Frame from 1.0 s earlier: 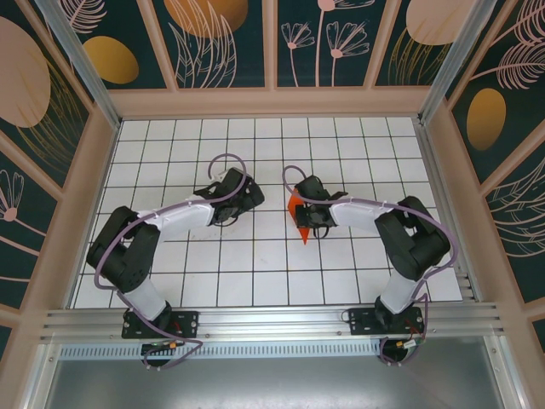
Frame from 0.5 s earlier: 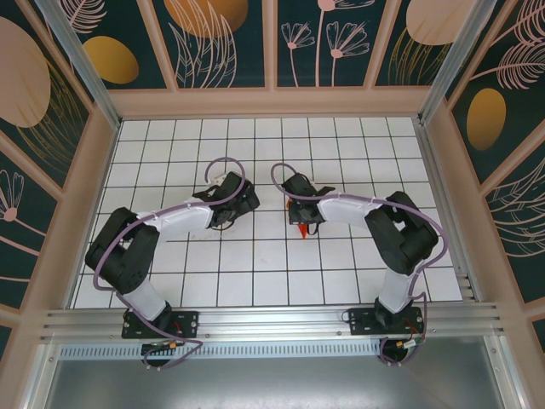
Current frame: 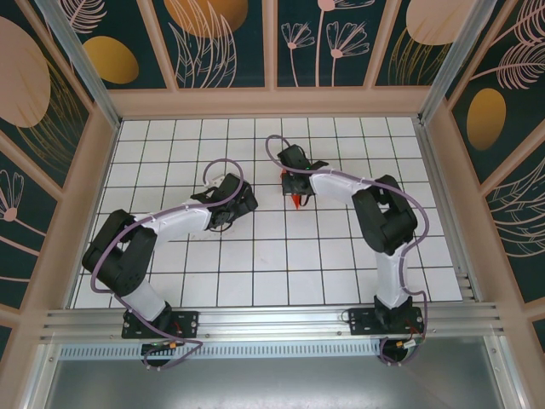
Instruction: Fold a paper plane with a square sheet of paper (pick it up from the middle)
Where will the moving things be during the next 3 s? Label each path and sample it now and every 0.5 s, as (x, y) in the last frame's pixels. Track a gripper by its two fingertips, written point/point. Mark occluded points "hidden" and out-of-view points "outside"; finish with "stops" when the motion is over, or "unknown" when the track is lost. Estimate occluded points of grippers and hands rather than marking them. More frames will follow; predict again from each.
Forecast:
robot's left gripper: (222, 214)/(247, 201) (223, 214)/(248, 201) (221, 210)/(247, 198) (195, 179)/(223, 167) (140, 200)/(169, 186) (136, 194)/(166, 184) (139, 188)/(170, 180)
robot's right gripper: (295, 185)/(296, 185) (292, 186)/(295, 186) (286, 181)/(298, 181) (317, 135)/(345, 143) (396, 175)/(422, 193) (385, 178)/(413, 190) (378, 180)/(405, 189)

